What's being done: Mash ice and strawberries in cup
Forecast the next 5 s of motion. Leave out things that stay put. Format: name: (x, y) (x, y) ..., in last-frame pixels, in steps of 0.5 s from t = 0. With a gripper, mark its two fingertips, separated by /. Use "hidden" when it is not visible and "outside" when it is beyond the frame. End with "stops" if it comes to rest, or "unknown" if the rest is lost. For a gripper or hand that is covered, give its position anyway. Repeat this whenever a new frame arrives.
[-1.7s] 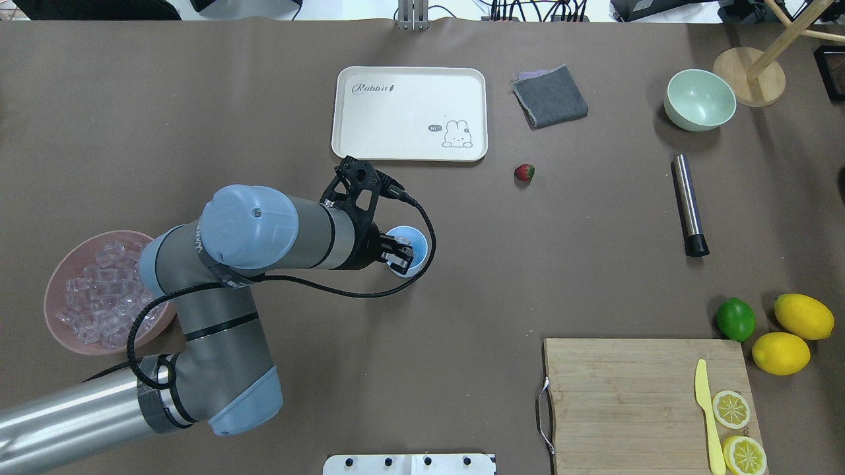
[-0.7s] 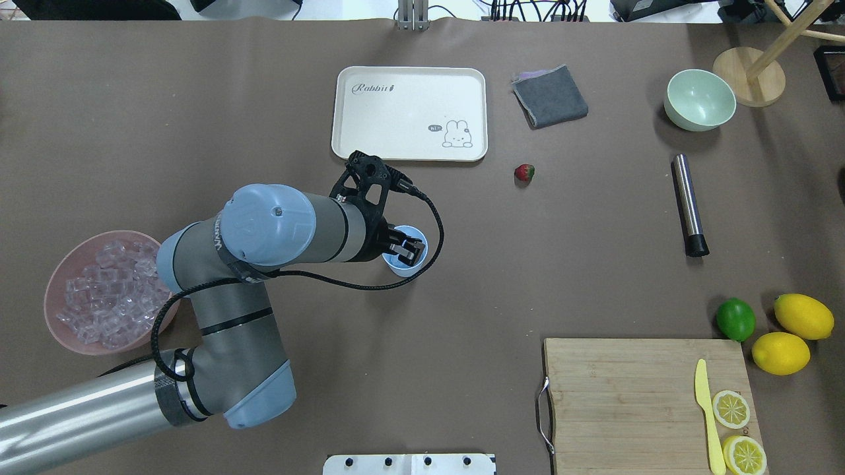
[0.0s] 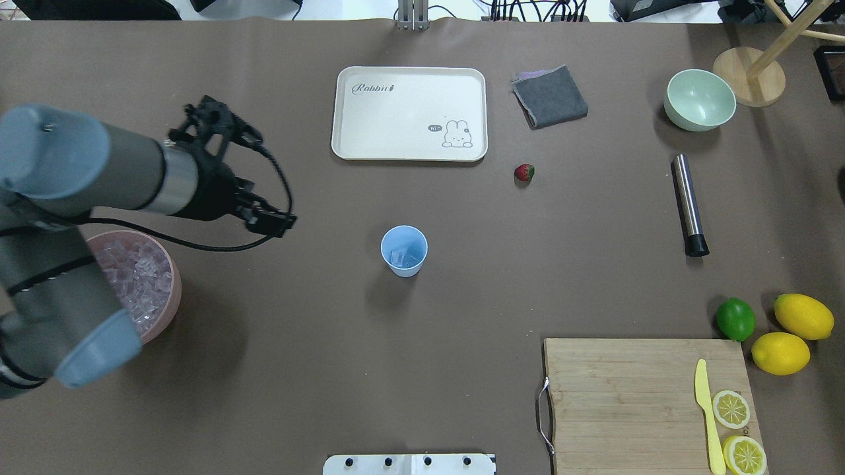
robot's left gripper: (256, 189)/(296, 220) (120, 189)/(151, 233) (67, 229)/(91, 274) (44, 256)/(68, 300) (52, 267)/(69, 311) (55, 270)/(70, 314) (58, 279)/(71, 318) (58, 284)/(71, 323) (60, 288)/(72, 327) stops

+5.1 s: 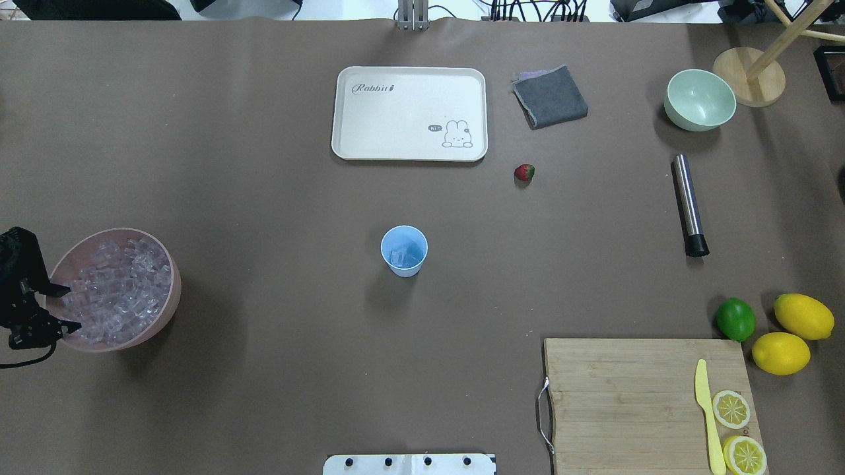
second clear ice cube: (77, 309) (77, 309) (79, 307) (85, 303) (101, 285) (169, 232) (274, 208) (363, 227) (411, 249) (406, 243) (411, 248)
robot's left gripper: (65, 293)/(76, 328) (69, 298)/(77, 325) (73, 300)/(80, 323) (83, 300)/(87, 314) (86, 288)/(90, 302) (163, 227)/(170, 239) (268, 176)/(279, 186) (363, 220)/(375, 228) (403, 235)/(416, 243) (394, 225)/(408, 233) (398, 227)/(412, 236)

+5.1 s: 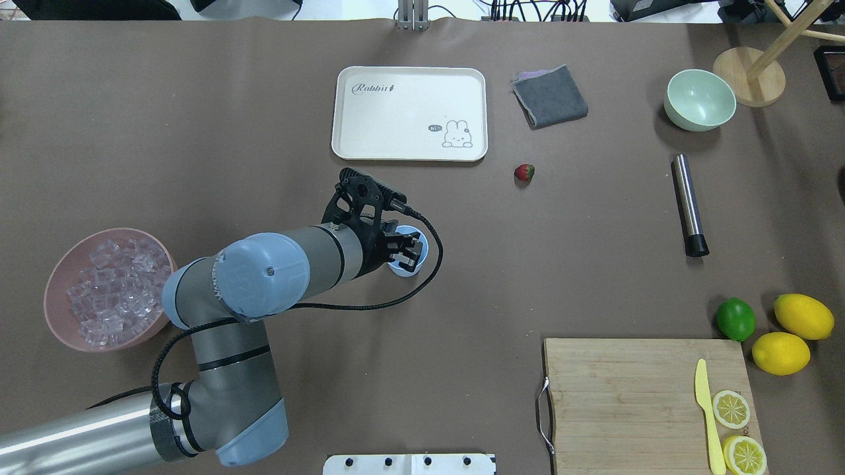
red strawberry: (524, 173) (524, 173) (524, 173) (524, 173) (524, 173) (524, 173) (524, 173) (524, 173) (523, 166) (519, 152) hidden
robot's left gripper: (399, 227)/(415, 236) (377, 213)/(421, 236) (273, 150)/(324, 169) (135, 68)/(195, 80) (103, 53)/(164, 66) (97, 47)/(159, 60) (93, 44)/(156, 57) (92, 41)/(155, 54) (91, 41)/(154, 53) (86, 38)/(150, 50) (66, 43)/(130, 54)
robot's right gripper: outside outside outside (656, 103)/(708, 99) (567, 135)/(615, 127) (531, 152)/(575, 142) (501, 158)/(543, 149) (505, 170)/(546, 160) (515, 177)/(533, 173) (507, 149)/(523, 146) (462, 141)/(480, 138)

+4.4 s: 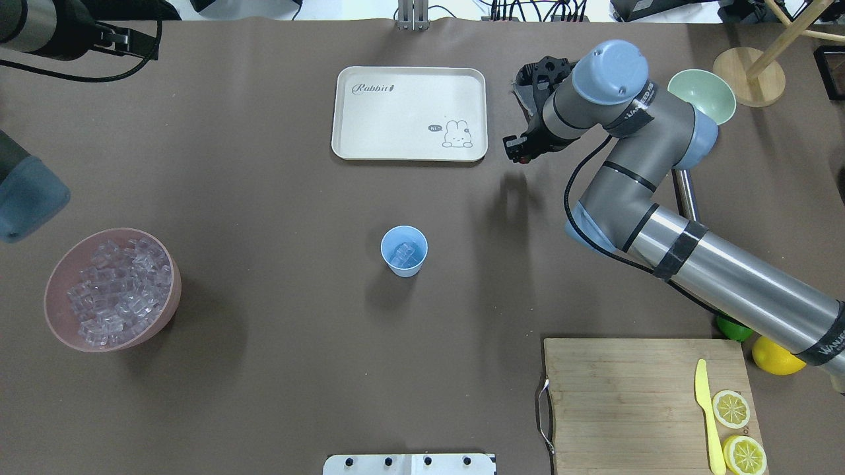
red strawberry: (519, 152) hidden hidden hidden hidden (408, 245) (411, 250) stops
robot's left gripper: (88, 39)/(152, 52) (70, 39)/(134, 51) (51, 60)/(115, 71) (43, 69)/(107, 79) (40, 71)/(104, 81) (35, 67)/(99, 77) outside/(66, 77) outside/(6, 91) outside outside outside
robot's right gripper: (512, 159)/(527, 155) (474, 133)/(492, 131) (417, 187)/(435, 182) (393, 214)/(412, 209) (389, 229)/(407, 224) (385, 229)/(429, 218) (431, 185)/(486, 179) (535, 143)/(588, 140) (631, 142)/(682, 144) (659, 153)/(705, 156) (667, 160)/(712, 163)

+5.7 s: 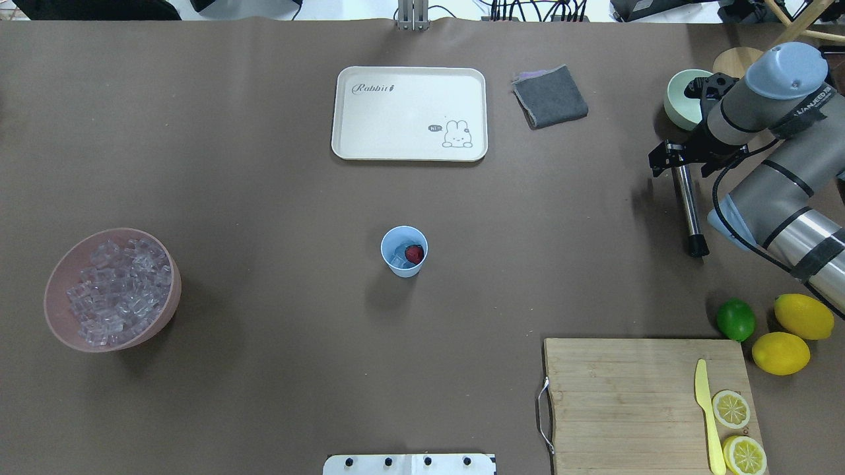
steel muddler with black tip: (689, 206) (689, 206) (688, 206) (682, 205) (681, 205) (681, 205) (681, 205) (682, 205) (680, 182) (681, 128) (631, 97)
robot's right gripper: (654, 174)/(699, 175) (661, 182)/(696, 182) (669, 169)/(683, 169) (670, 148)/(670, 148) (663, 162)/(673, 162) (660, 166)/(687, 165) (659, 175)/(690, 175) (662, 181)/(680, 180) (662, 164)/(675, 164) (664, 99)/(679, 99) (629, 44)/(644, 42)

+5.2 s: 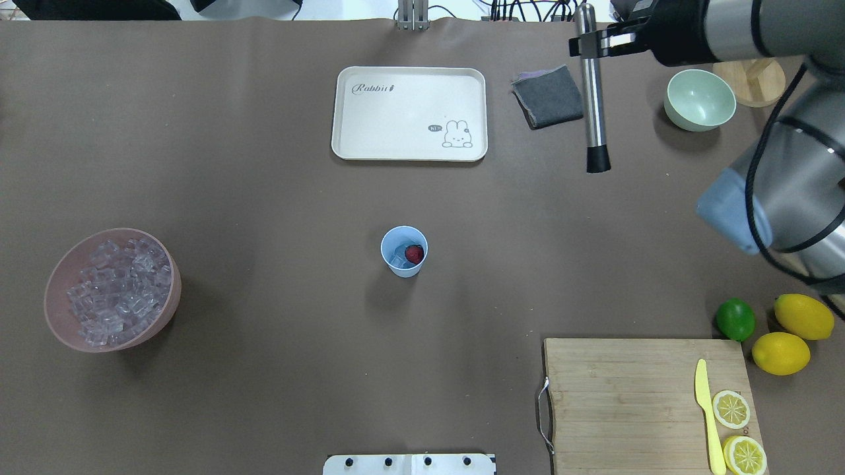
steel muddler with black tip: (593, 88) (473, 148) (447, 164) (436, 175) (408, 180) (404, 174) (408, 170) (406, 179) (401, 192) (402, 200) (403, 206)
robot's right gripper: (573, 46)/(589, 43) (449, 106)/(465, 99) (420, 133)/(436, 124) (420, 141)/(436, 132) (387, 150)/(403, 142) (387, 137)/(403, 128) (389, 138)/(405, 130) (387, 148)/(402, 140) (383, 162)/(398, 154) (385, 171)/(400, 163) (382, 177)/(397, 169)

